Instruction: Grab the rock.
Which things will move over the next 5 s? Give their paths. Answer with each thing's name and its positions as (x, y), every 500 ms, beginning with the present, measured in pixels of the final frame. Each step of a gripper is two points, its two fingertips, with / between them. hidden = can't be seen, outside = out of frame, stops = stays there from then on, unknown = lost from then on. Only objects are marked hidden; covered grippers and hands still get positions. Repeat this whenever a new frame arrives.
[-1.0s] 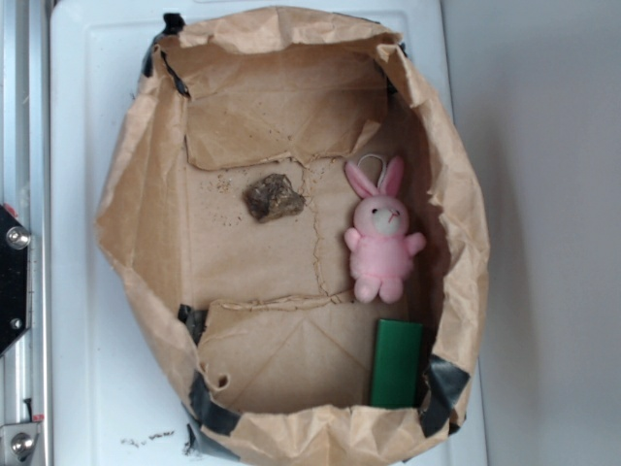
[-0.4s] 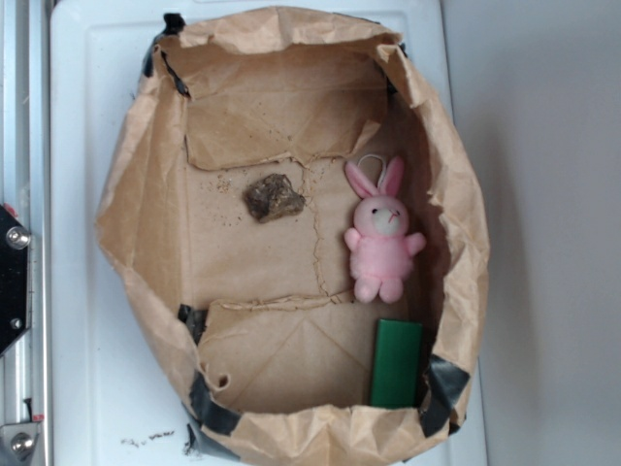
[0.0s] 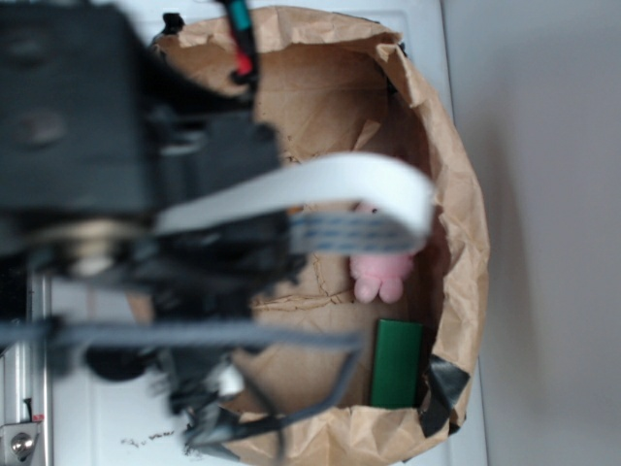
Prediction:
black robot gripper: (209, 374)/(189, 223) (310, 309)/(294, 175) (327, 275)/(312, 155) (291, 262)/(277, 150) (291, 260)/(277, 150) (280, 246)/(271, 149) (270, 244)/(265, 151) (265, 247)/(258, 156) (271, 250)/(259, 160) (284, 250)/(269, 166) (290, 241)/(276, 173)

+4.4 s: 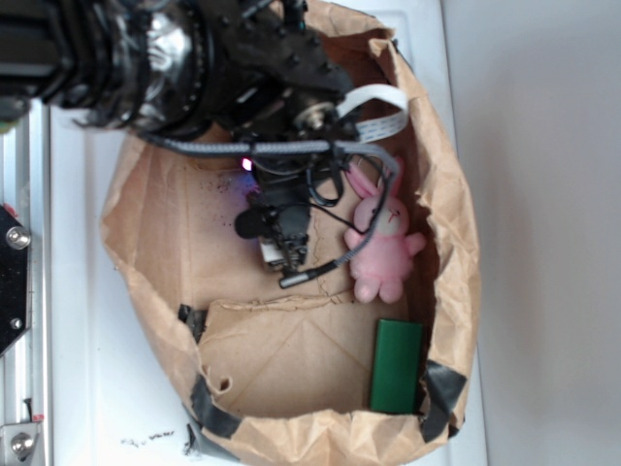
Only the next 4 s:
brown rock: (274, 198) (275, 198) (277, 197) (277, 197) (274, 198) (274, 198) (276, 198) (249, 195) (242, 206)
black robot gripper: (282, 252)/(268, 165) (289, 243)/(274, 172) (296, 233)/(281, 179) (301, 226)/(287, 183) (296, 252)/(285, 166) (281, 248)/(275, 171) (282, 223)/(271, 177) (256, 222)/(242, 170) (251, 240)/(233, 175)

